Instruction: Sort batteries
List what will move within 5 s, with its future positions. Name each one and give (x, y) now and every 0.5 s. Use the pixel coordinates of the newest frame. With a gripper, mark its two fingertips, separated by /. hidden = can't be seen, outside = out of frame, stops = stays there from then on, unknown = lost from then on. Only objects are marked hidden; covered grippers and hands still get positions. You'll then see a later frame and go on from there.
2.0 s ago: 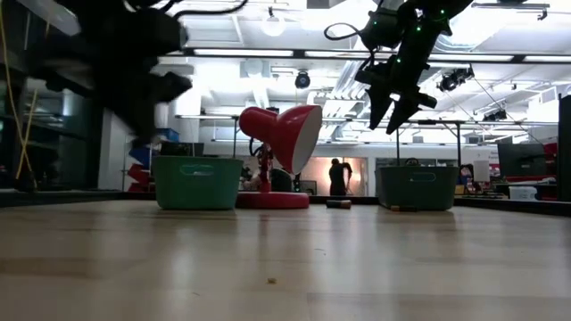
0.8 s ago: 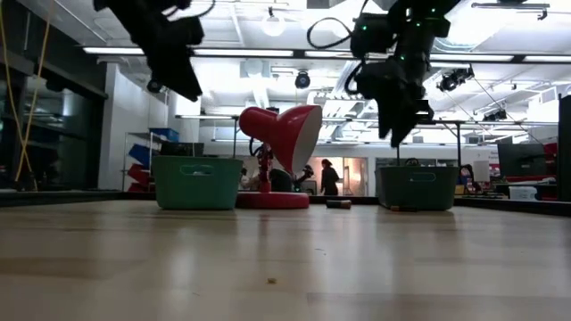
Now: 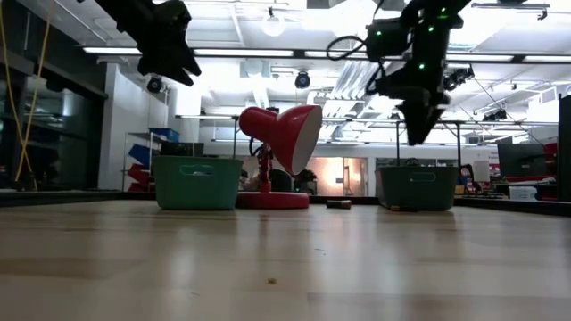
dark gray plastic basket: (418, 188) (418, 188) (444, 153) (363, 163) (282, 172) (217, 179) stops
robot's left gripper: (192, 84)/(199, 75) (193, 83)/(199, 73) (193, 83)/(199, 73) (194, 82)/(199, 74) (193, 82)/(199, 74) (186, 88)/(190, 80) (178, 90)/(183, 83) (183, 82)/(190, 72) (188, 78)/(197, 67) (189, 77)/(198, 66) (186, 69)/(194, 59)
robot's right gripper: (412, 147)/(420, 146) (407, 188)/(414, 184) (419, 146)/(419, 146) (393, 112)/(393, 112) (263, 153)/(264, 153) (226, 102)/(231, 116) (372, 104)/(370, 110) (400, 187)/(409, 186) (402, 198)/(408, 196) (406, 215)/(411, 212) (385, 171)/(385, 171)

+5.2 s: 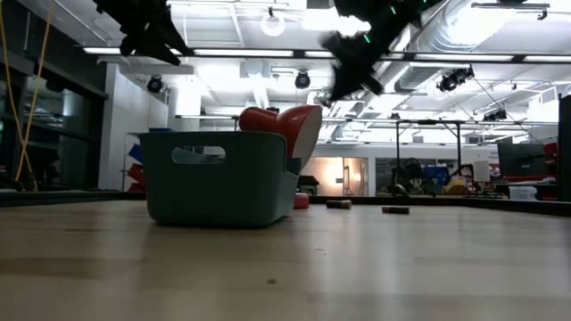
slim black and copper battery: (395, 210) (393, 210) (393, 210) (393, 210) (373, 172) (348, 125) (327, 86) hidden hidden hidden hidden
robot's left gripper: (180, 63)/(188, 55) (177, 59)/(185, 50) (172, 51)/(180, 42) stops
robot's right gripper: (326, 110)/(327, 110) (216, 71)/(217, 71) (232, 48)/(244, 62) (354, 74)/(360, 83) (383, 192)/(395, 192) (392, 217)/(393, 217) (303, 66)/(303, 66) (215, 43)/(221, 52) (293, 73)/(303, 80) (344, 158)/(362, 165) (340, 197)/(358, 202)

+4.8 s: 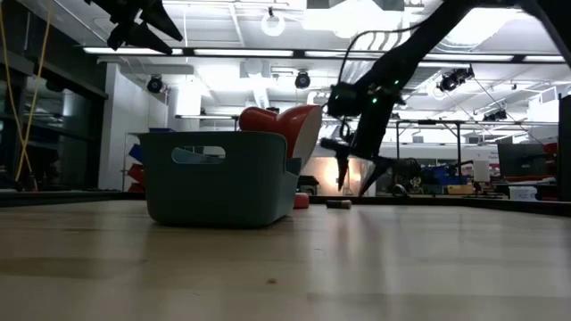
black and copper battery: (339, 204) (345, 204) (373, 206) (373, 206) (373, 206) (360, 154) (282, 96) hidden hidden hidden hidden
black and copper battery: (338, 204) (338, 204) (331, 204) (324, 204) (323, 204) (323, 204) (323, 204) (323, 204) (323, 204) (323, 204) (327, 202)
robot's right gripper: (341, 191)/(359, 197) (343, 210)/(359, 212) (388, 191)/(389, 191) (379, 168)/(384, 169) (377, 206)/(381, 206) (374, 172)/(375, 172) (278, 87)/(279, 89) (222, 66)/(228, 78) (261, 62)/(273, 76) (317, 110)/(332, 120) (330, 187)/(352, 196)

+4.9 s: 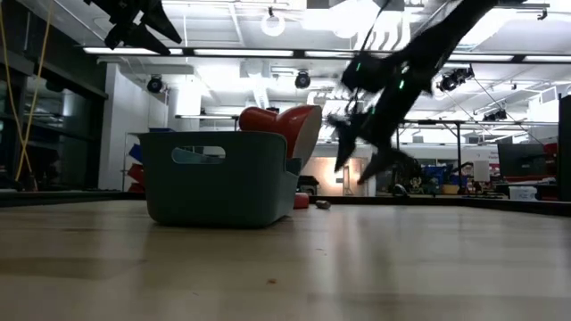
green plastic basket: (197, 183) (197, 183) (197, 183) (197, 183) (197, 183) (192, 183) (165, 181) (138, 180) (102, 178) (71, 177) (71, 177)
black and copper battery: (323, 204) (344, 193) (347, 166) (278, 90) (218, 74) hidden hidden hidden hidden hidden hidden
robot's left gripper: (170, 53)/(180, 43) (170, 53)/(180, 43) (170, 53)/(180, 43) (170, 53)/(180, 43) (170, 55)/(180, 46) (173, 108)/(180, 99) (189, 166)/(189, 166) (146, 177)/(146, 177) (52, 148)/(52, 148) (51, 123)/(51, 123) (25, 153)/(25, 153)
robot's right gripper: (334, 172)/(356, 183) (315, 210)/(337, 214) (360, 172)/(363, 171) (276, 95)/(278, 97) (213, 73)/(219, 82) (262, 45)/(274, 57) (314, 15)/(327, 25) (318, 19)/(331, 28) stops

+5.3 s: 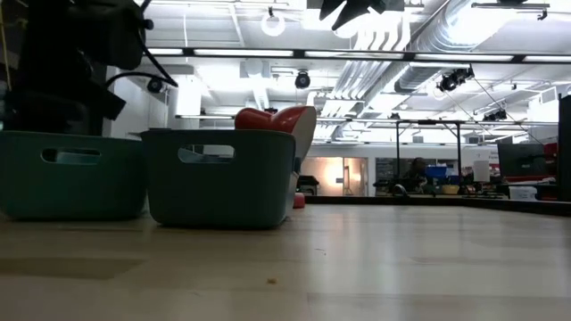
dark gray plastic basket: (219, 179) (256, 179) stops
green plastic basket: (71, 177) (109, 177) stops
robot's left gripper: (33, 171)/(33, 171) (96, 182)/(96, 182) (109, 131)/(109, 131) (196, 21)/(196, 21) (163, 55)/(163, 55) (159, 97)/(159, 97) (159, 102)/(159, 102) (158, 103)/(158, 103) (154, 118)/(154, 118) (154, 118)/(154, 118) (154, 105)/(154, 105)
robot's right gripper: (319, 21)/(331, 30) (320, 21)/(331, 30) (349, 43)/(359, 48) (382, 68)/(395, 78) (379, 65)/(395, 77) (388, 119)/(394, 127) (390, 128)/(390, 128) (434, 79)/(434, 79) (437, 97)/(437, 97) (445, 127)/(445, 127) (445, 127)/(445, 127)

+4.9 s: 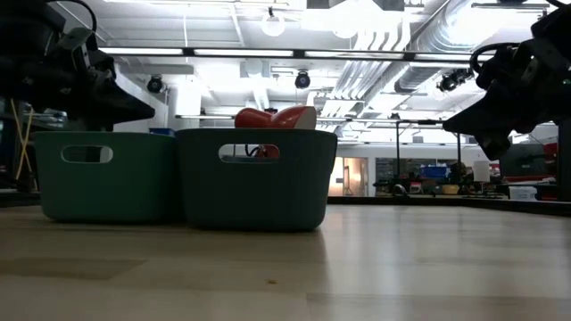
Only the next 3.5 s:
robot's left gripper: (154, 114)/(154, 114) (150, 67)/(150, 67) stops

